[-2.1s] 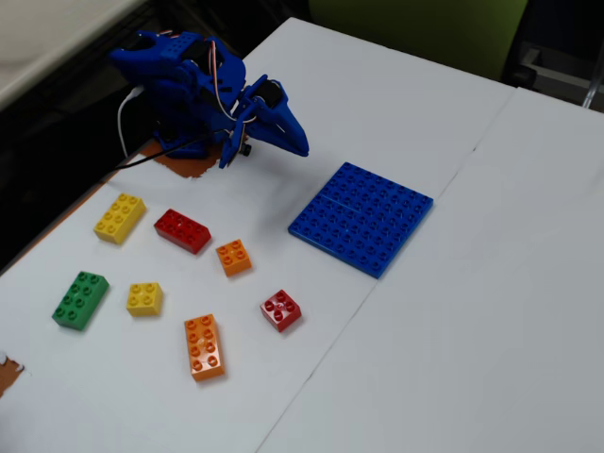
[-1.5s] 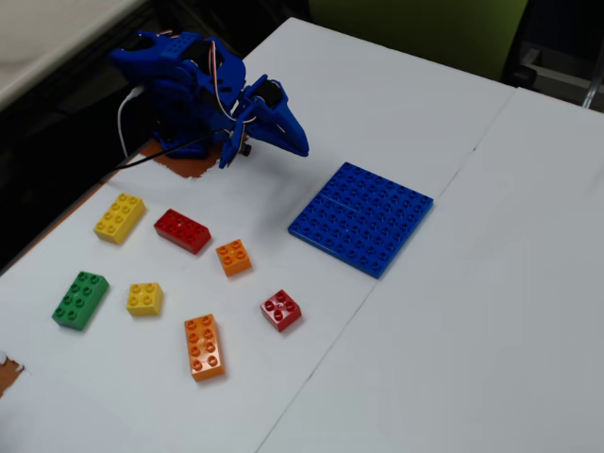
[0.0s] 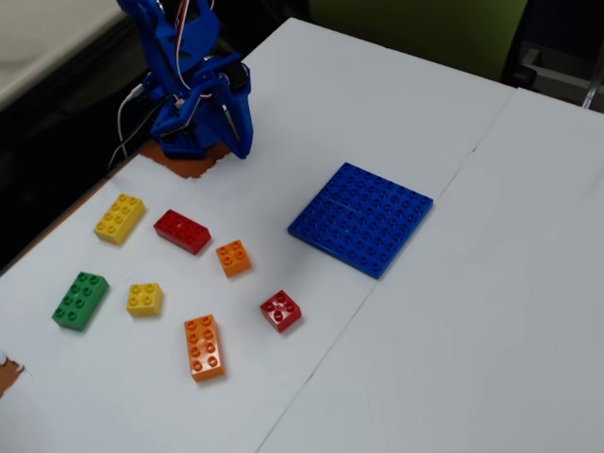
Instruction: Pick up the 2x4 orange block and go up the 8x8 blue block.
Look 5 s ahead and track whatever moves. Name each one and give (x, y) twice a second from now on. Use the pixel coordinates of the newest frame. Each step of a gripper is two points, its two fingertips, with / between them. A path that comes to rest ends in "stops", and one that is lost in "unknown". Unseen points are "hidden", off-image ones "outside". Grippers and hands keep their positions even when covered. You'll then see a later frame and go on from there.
orange 2x4 block: (204, 347) (204, 347) (204, 347) (204, 347) (204, 347) (204, 347) (204, 347) (204, 347) (199, 349) (197, 343) (191, 310)
gripper: (246, 158)/(246, 158) (191, 215)/(191, 215) (155, 286)/(155, 286) (174, 317)/(174, 317) (183, 334)/(200, 330) (177, 343)/(208, 337) (180, 353)/(220, 346) (184, 359)/(219, 353) (184, 360)/(215, 354) (186, 358)/(210, 354) (172, 326)/(197, 322)

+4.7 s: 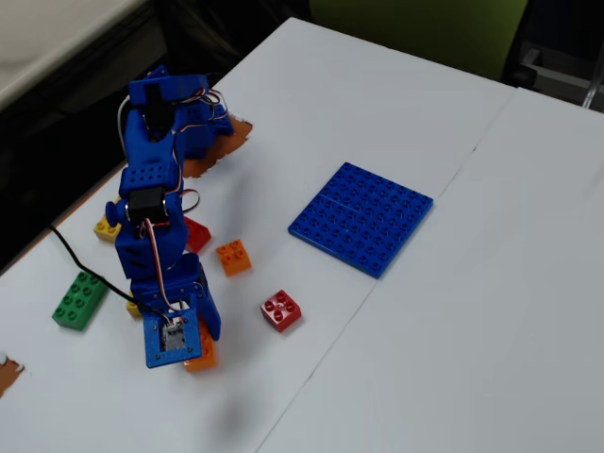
orange 2x4 block: (196, 339) (188, 292) (235, 226) (290, 169) (313, 169) (337, 170) (352, 170) stops
gripper: (185, 349)/(209, 345) (169, 305)/(195, 301) (224, 224)/(250, 216) (284, 175)/(306, 162) (325, 168)/(343, 154) (340, 180)/(358, 166) (347, 183)/(363, 169) stops

